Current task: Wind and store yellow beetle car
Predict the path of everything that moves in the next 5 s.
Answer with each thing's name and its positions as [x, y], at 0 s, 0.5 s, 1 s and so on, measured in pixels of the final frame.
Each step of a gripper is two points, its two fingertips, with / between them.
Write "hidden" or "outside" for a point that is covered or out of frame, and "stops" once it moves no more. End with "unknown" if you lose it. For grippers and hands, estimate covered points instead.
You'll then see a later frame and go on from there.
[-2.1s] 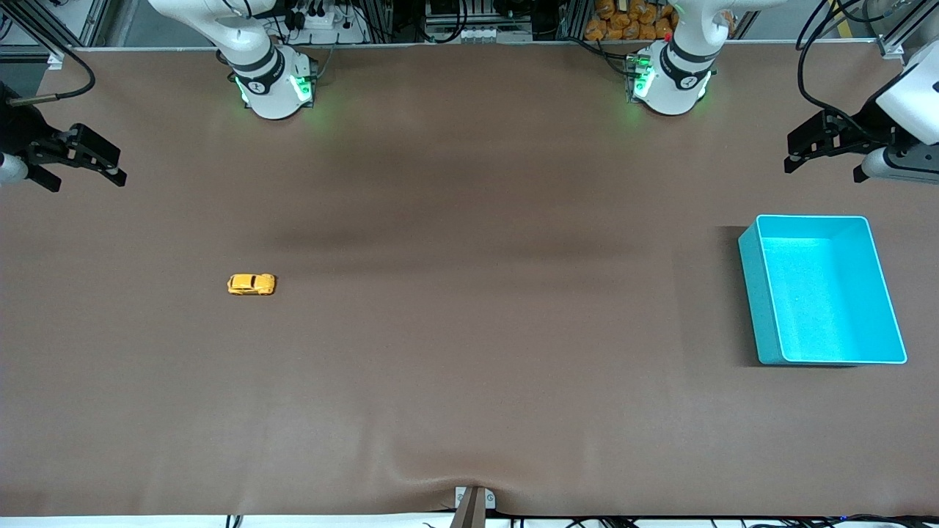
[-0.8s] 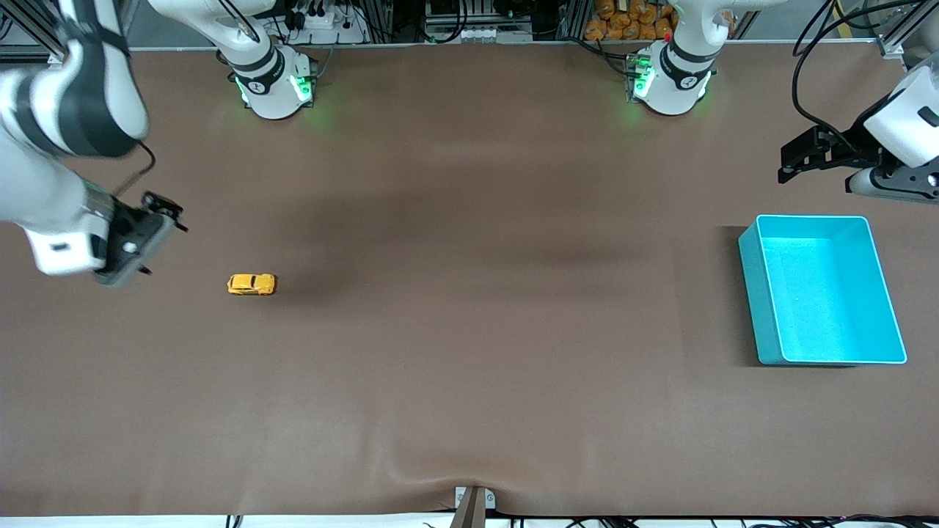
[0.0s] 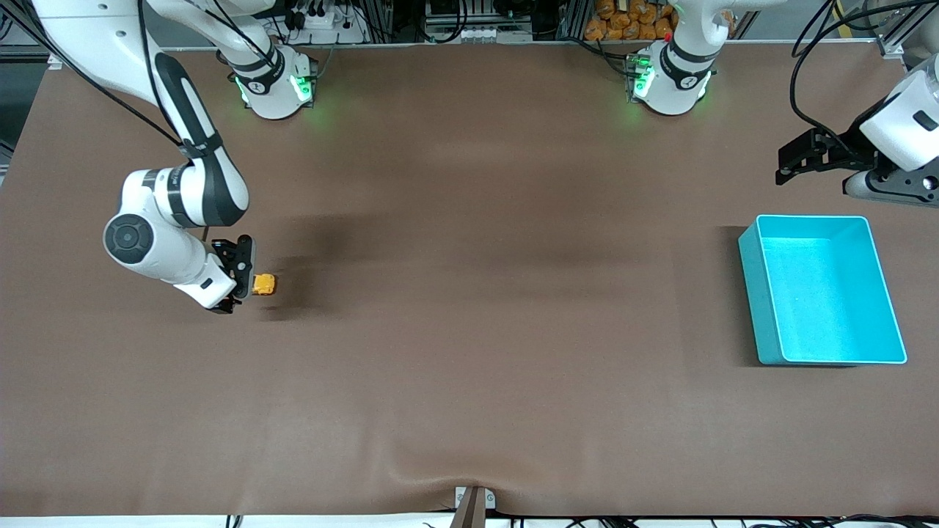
yellow beetle toy car: [251, 285] [251, 285] [251, 285] [251, 285] [241, 285] [218, 285] [181, 286] [145, 284] [133, 283] [332, 274] [547, 265]
robot's left gripper: [780, 180]/[841, 188] [778, 182]/[839, 190] [776, 191]/[836, 200] [785, 194]/[845, 201] [795, 196]/[854, 201] [786, 202]/[844, 207] [765, 209]/[821, 216] stops
robot's right gripper: [236, 302]/[239, 265] [243, 296]/[245, 267] [246, 291]/[247, 270] [249, 292]/[251, 273] [239, 292]/[240, 275] [217, 293]/[219, 276] [177, 294]/[179, 277] [139, 293]/[141, 277] [123, 294]/[125, 266] [77, 299]/[80, 259] [67, 295]/[71, 256]

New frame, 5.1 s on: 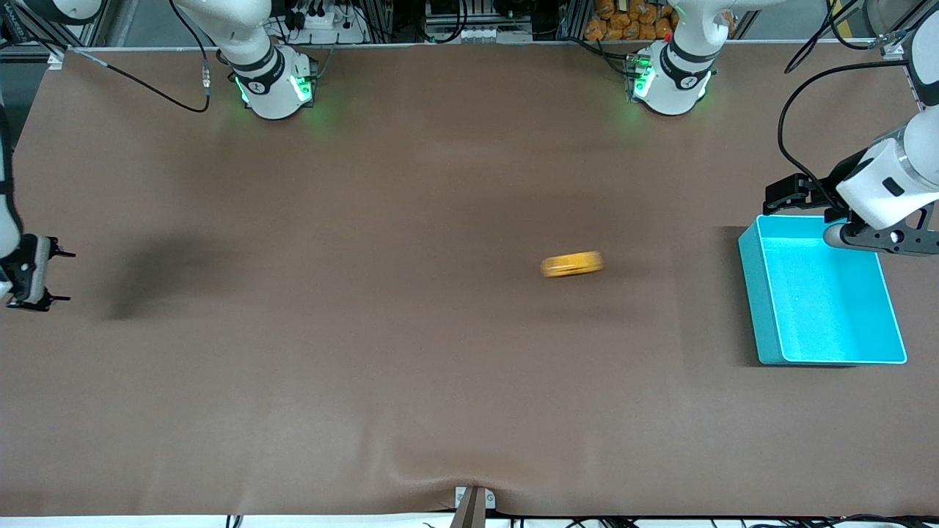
yellow beetle toy car: [572, 264] [710, 232] [710, 232] [710, 232] [710, 232] [710, 232] [710, 232] [710, 232] [710, 232] [710, 235] [721, 243]
robot's left gripper: [767, 210]/[823, 217] [767, 211]/[823, 217] [758, 212]/[812, 214] [738, 214]/[786, 205] [743, 210]/[785, 196] [716, 220]/[750, 198] [714, 221]/[743, 198] [712, 241]/[735, 217] [703, 244]/[725, 219] [699, 241]/[715, 223] [709, 248]/[719, 236]
robot's right gripper: [65, 297]/[70, 257] outside outside outside/[6, 207] [36, 209]/[97, 204] [70, 223]/[126, 221] [77, 214]/[132, 212] [94, 221]/[148, 218] [105, 225]/[159, 221] stops

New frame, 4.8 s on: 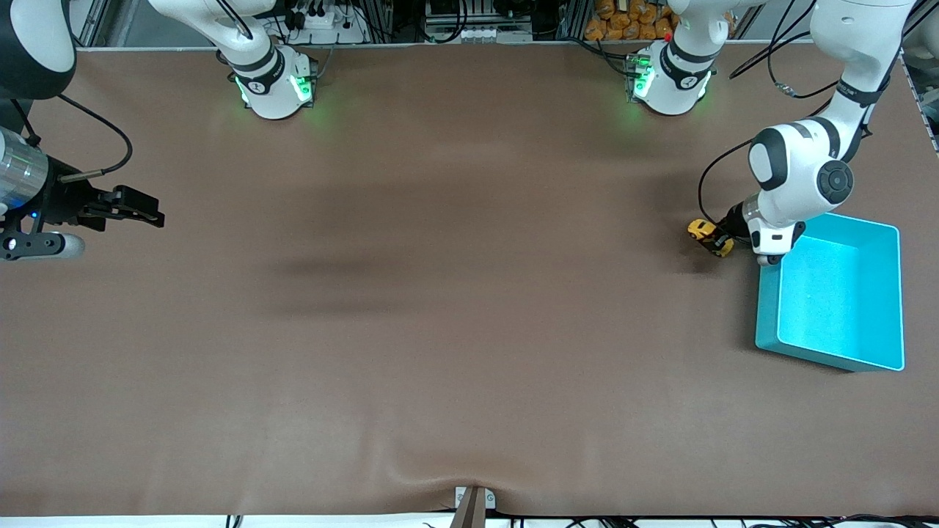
yellow beetle toy car: [710, 238] [740, 254] [770, 271] [799, 284] [824, 284] [849, 283] [838, 291] [823, 299] [810, 304] [798, 307] [798, 307]
robot's left gripper: [703, 243]/[714, 230] [726, 253]/[737, 240] [761, 270]/[773, 257] [787, 291]/[803, 279] [816, 283]/[837, 278] [835, 280]/[858, 281] [838, 280]/[859, 284] [814, 294]/[835, 300] [806, 299]/[844, 309] [820, 294]/[872, 305] [807, 268]/[864, 274]

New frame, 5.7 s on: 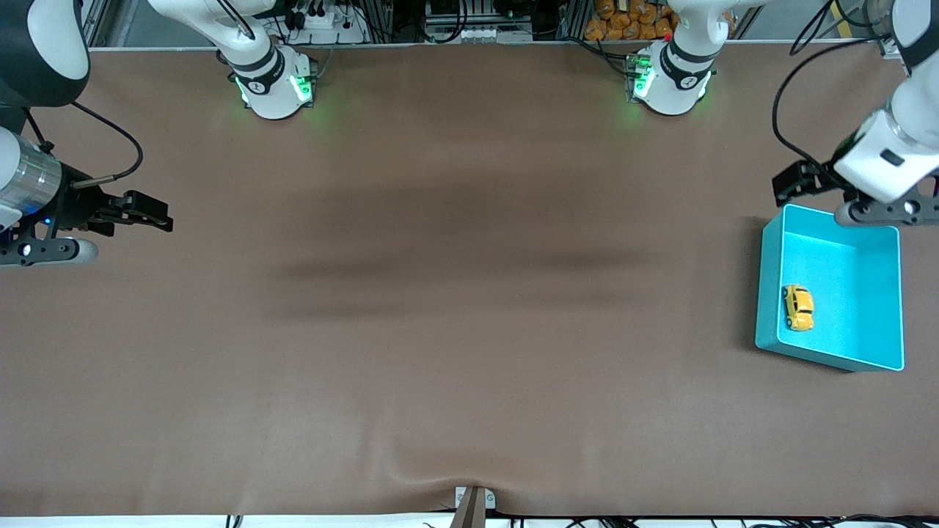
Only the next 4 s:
robot's left gripper: [781, 201]/[843, 200] [797, 176]/[859, 173] [793, 162]/[857, 161] [814, 176]/[878, 173] [803, 175]/[864, 174] [798, 179]/[859, 177] stops
robot's right gripper: [115, 230]/[169, 226] [115, 230]/[169, 226] [114, 230]/[168, 226] [112, 230]/[166, 226] [85, 216]/[142, 212] [47, 194]/[106, 192] [50, 190]/[109, 187] [52, 185]/[112, 180] [50, 184]/[110, 180]

